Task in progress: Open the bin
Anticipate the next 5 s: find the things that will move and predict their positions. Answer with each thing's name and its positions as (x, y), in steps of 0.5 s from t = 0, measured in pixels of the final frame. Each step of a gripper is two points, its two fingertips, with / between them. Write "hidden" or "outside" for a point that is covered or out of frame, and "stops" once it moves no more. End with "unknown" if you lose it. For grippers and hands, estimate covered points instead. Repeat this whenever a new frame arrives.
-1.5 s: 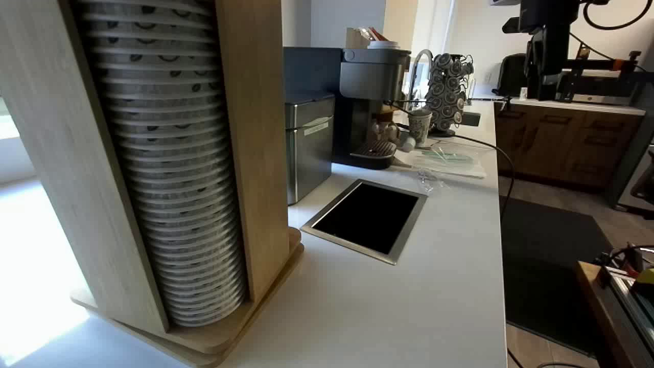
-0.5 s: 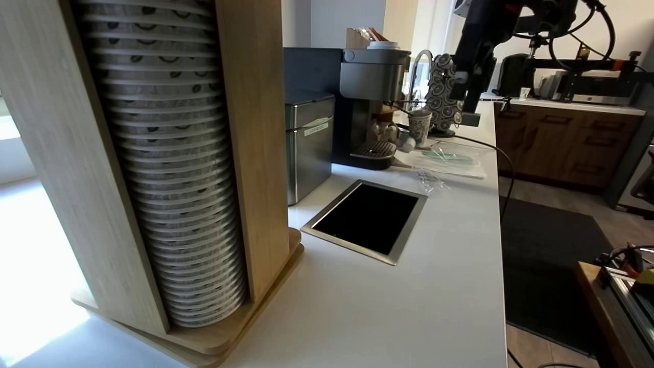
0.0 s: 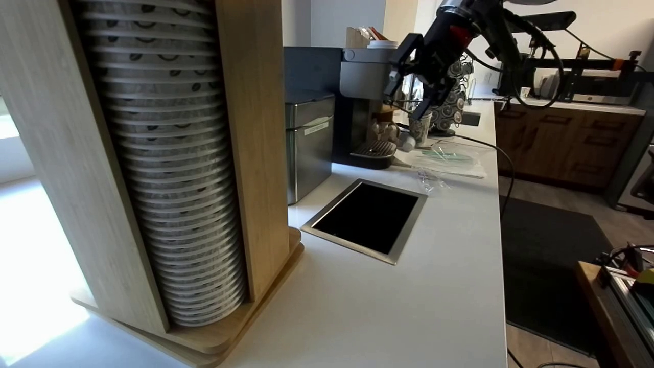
gripper: (413, 119)/(389, 97) (373, 94)/(349, 59) (370, 95)/(346, 60) (357, 103)/(337, 67) (343, 112)/(330, 88) (336, 100)/(325, 78) (335, 100)/(324, 80) (346, 111)/(331, 91) (328, 112)/(316, 94) (317, 105)/(305, 85) (313, 89)/(302, 68)

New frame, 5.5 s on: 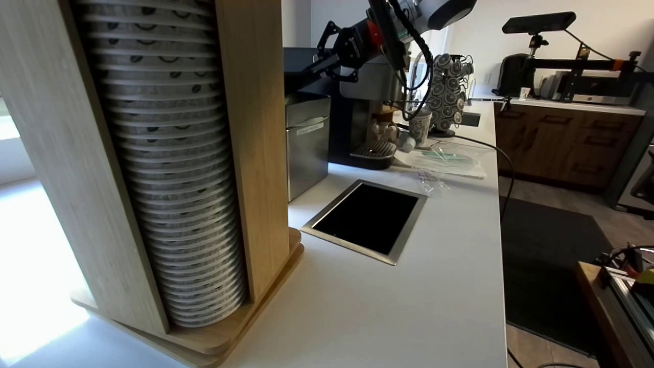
gripper: (308, 77)/(305, 71) (310, 80)/(307, 76) (311, 69)/(308, 65) (309, 67)/(306, 63) (312, 58)/(308, 55) (304, 54)/(300, 51) (305, 57)/(301, 55) (316, 70)/(291, 58) (302, 59)/(266, 34) (280, 53)/(249, 20) (260, 30)/outside

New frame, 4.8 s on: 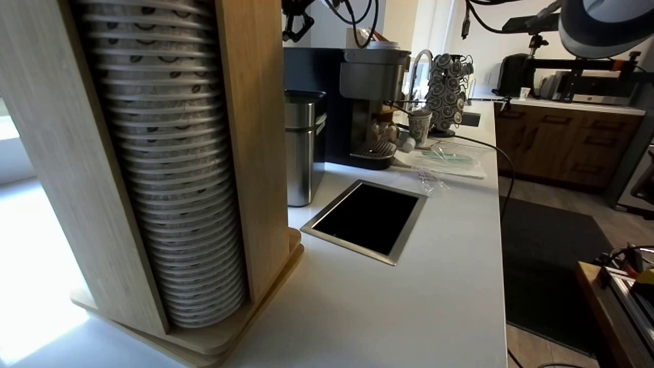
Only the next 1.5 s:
gripper: (270, 43)/(242, 5) (261, 23)/outside outside outside

